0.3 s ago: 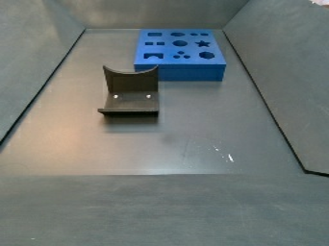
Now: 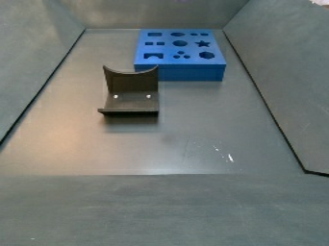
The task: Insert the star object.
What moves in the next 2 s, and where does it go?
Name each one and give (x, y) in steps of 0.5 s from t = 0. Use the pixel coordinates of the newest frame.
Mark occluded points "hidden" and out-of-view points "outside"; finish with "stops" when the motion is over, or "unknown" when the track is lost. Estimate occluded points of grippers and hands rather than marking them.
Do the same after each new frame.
purple star-shaped peg: hidden (202, 10) (203, 15) (204, 22) (203, 22)

